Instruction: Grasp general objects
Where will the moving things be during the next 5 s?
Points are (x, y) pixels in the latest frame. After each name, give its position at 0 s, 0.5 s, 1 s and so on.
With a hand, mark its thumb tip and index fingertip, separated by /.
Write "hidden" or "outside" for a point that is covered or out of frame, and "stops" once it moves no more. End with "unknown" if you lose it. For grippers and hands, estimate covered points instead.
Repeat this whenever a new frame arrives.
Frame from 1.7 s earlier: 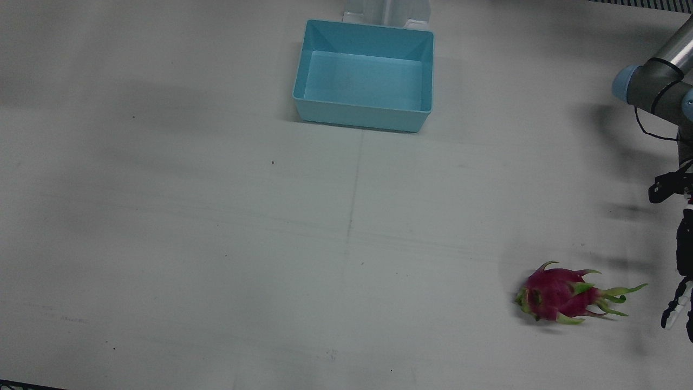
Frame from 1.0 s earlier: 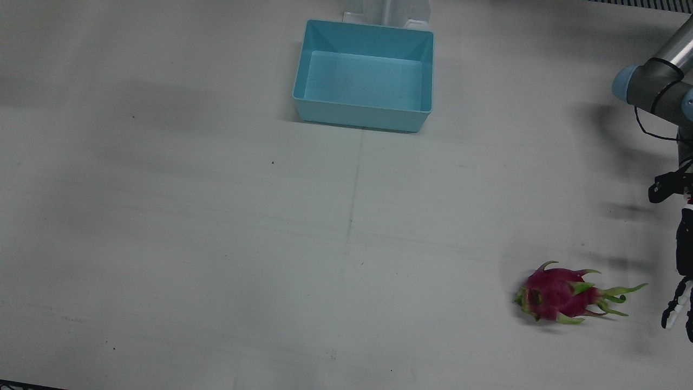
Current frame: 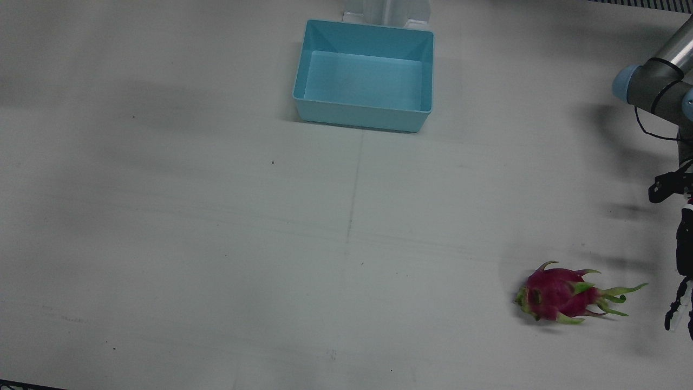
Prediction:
white five-fingered robot hand: (691, 206)/(668, 328) (691, 206)/(669, 329) (691, 206)/(670, 329) (691, 206)/(670, 329) (691, 206)/(671, 329) (691, 206)/(671, 329) (691, 206)/(672, 330) (687, 205)/(672, 329) (665, 201)/(669, 324) (644, 198)/(666, 318) (607, 204)/(639, 319)

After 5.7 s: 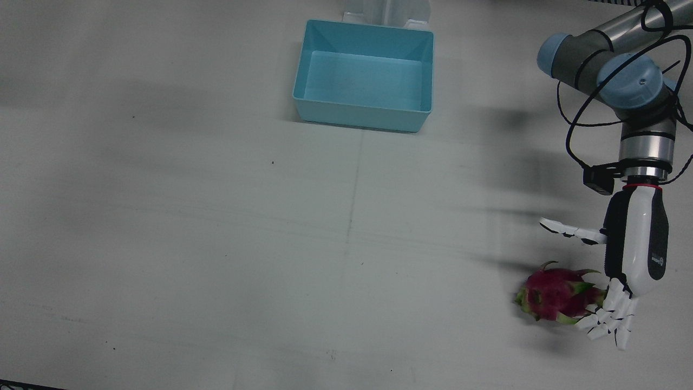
white five-fingered robot hand: (541, 221)/(577, 326) (548, 227)/(613, 341) (542, 231)/(620, 344) (527, 237)/(595, 340) (518, 243)/(577, 337) (514, 249)/(569, 336) (519, 255)/(577, 340) (523, 261)/(585, 344) (529, 268)/(585, 343) (533, 273)/(578, 333) (533, 273)/(574, 325)

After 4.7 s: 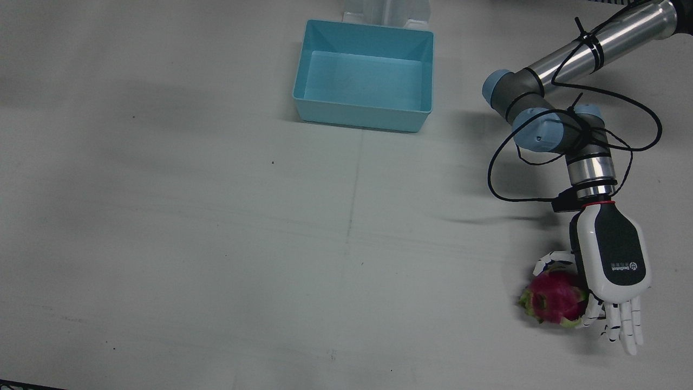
pink dragon fruit: (561, 297) (560, 295) (560, 268) (550, 238) (498, 194) (450, 150) (419, 103) (389, 57) (364, 18) (361, 12) (358, 7)
white five-fingered robot hand: (534, 274)/(575, 327) (533, 273)/(574, 323) (530, 241)/(582, 297) (521, 204)/(576, 269) (487, 147)/(514, 233) (456, 94)/(455, 194) (436, 60)/(415, 141) (417, 27)/(375, 88) (400, 0)/(341, 44) (397, 0)/(336, 35) (394, 0)/(330, 26)

